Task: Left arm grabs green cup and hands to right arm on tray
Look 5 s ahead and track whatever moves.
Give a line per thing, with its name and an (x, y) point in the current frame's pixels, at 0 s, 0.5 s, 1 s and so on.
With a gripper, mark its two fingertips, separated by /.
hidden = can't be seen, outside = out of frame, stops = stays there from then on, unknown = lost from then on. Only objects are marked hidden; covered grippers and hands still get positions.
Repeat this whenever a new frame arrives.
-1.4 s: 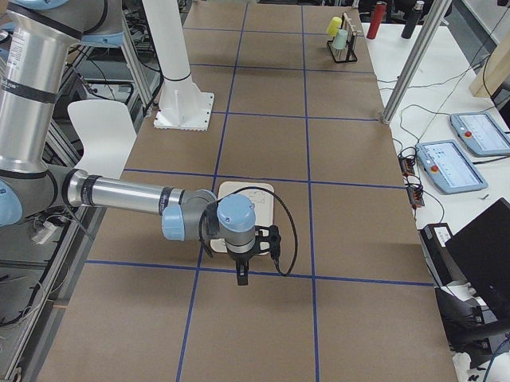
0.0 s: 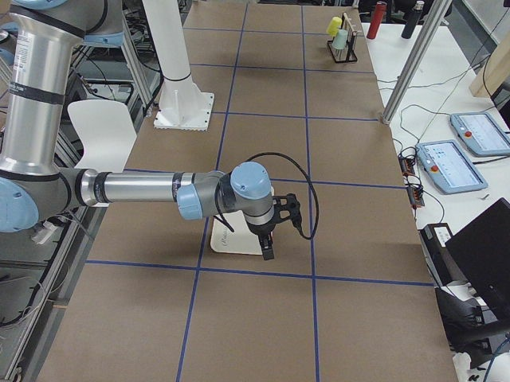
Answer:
robot's left gripper: outside outside outside (347, 7)/(342, 15) (348, 22)/(343, 31) (345, 27)/(341, 36) (343, 29)/(339, 38) stops
robot's right gripper: (265, 228)/(270, 254) (282, 217)/(287, 243) (288, 212)/(293, 238) (292, 206)/(297, 232) stops

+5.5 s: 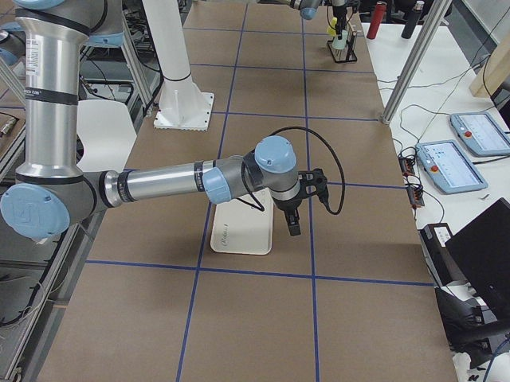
pale green cup: (340, 39) (341, 33) (343, 28) (343, 24) (339, 24) (336, 24) (329, 26) (317, 30) (306, 31) (294, 31) (282, 30)
robot's left gripper: (344, 33)/(341, 40) (344, 33)/(341, 39) (345, 29)/(342, 35) (347, 13)/(344, 19) (346, 5)/(345, 10) (340, 12)/(341, 15) (332, 20)/(334, 21) (320, 28)/(322, 26) (303, 33)/(306, 29) (291, 32)/(295, 24) (282, 31)/(286, 21)
robot's right gripper: (291, 204)/(296, 230) (291, 204)/(296, 230) (291, 204)/(296, 230) (291, 204)/(296, 230) (292, 201)/(297, 228) (305, 178)/(307, 205) (315, 139)/(315, 165) (312, 106)/(311, 132) (303, 81)/(303, 107) (289, 60)/(291, 86) (273, 45)/(276, 70)

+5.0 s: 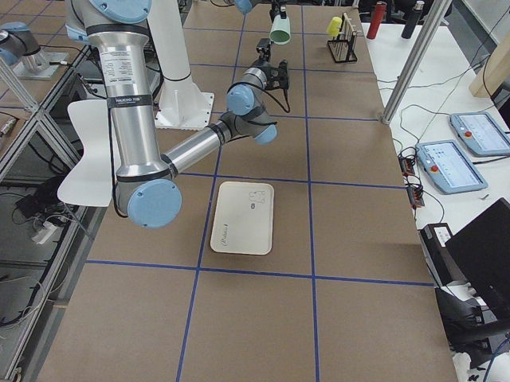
pale green cup: (280, 30) (276, 30) (270, 30) (261, 28) (259, 28) (257, 29) (259, 30) (262, 30) (266, 26) (269, 23) (273, 27)
robot's left gripper: (281, 31)/(285, 21) (276, 31)/(279, 20) (272, 33)/(275, 23) (263, 29)/(265, 19) (257, 30)/(261, 19) (257, 32)/(260, 22) (257, 33)/(261, 23) (257, 33)/(260, 23) (256, 33)/(259, 21) (260, 32)/(261, 17) (263, 27)/(264, 13)
robot's right gripper: (272, 43)/(275, 68) (257, 30)/(260, 51) (254, 22)/(257, 41) (256, 20)/(259, 39) (259, 18)/(261, 38) (261, 15)/(263, 35) (263, 13)/(265, 30) (264, 14)/(265, 29) (264, 16)/(265, 24) (265, 19)/(265, 20) (268, 22)/(268, 23)

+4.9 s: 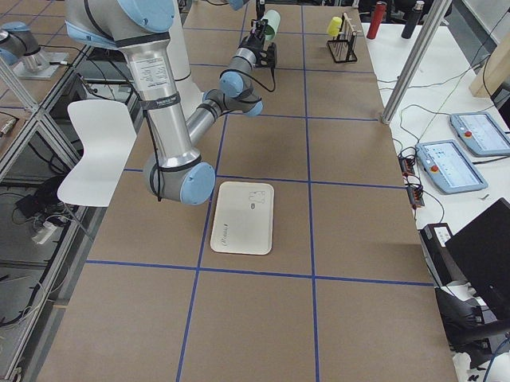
pale green cup: (270, 24) (287, 42) (303, 59) (317, 79) (323, 104) (324, 127) (316, 145) (307, 164) (292, 179) (271, 192) (251, 206)
robot's left gripper: (262, 28)/(263, 14) (267, 25)/(268, 12) (280, 26)/(279, 16) (293, 26)/(291, 23) (299, 16)/(295, 20) (295, 2)/(290, 10) outside outside stops
robot's right gripper: (267, 21)/(267, 22) (281, 30)/(281, 31) (304, 47)/(303, 48) (319, 70)/(319, 70) (327, 93)/(327, 94) (327, 120)/(327, 121) (323, 137)/(323, 137) (313, 150)/(313, 150) (285, 174)/(285, 174) (261, 191)/(261, 192) (248, 196)/(248, 197)

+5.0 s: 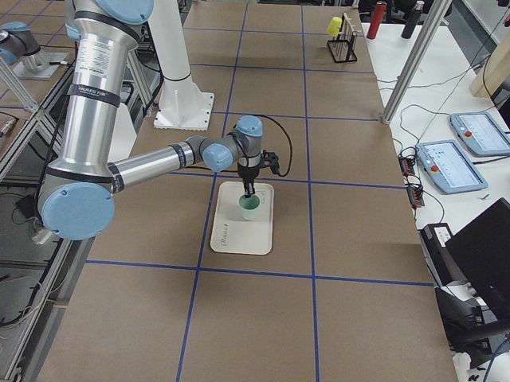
robot's right gripper: (247, 196)/(248, 197) (246, 188)/(248, 197) (257, 174)/(261, 192) (272, 189)/(279, 209) (270, 232)/(279, 255) (259, 244)/(264, 270) (252, 250)/(256, 277) (251, 252)/(254, 279) (251, 251)/(254, 279) (249, 249)/(252, 276) (245, 250)/(247, 277)

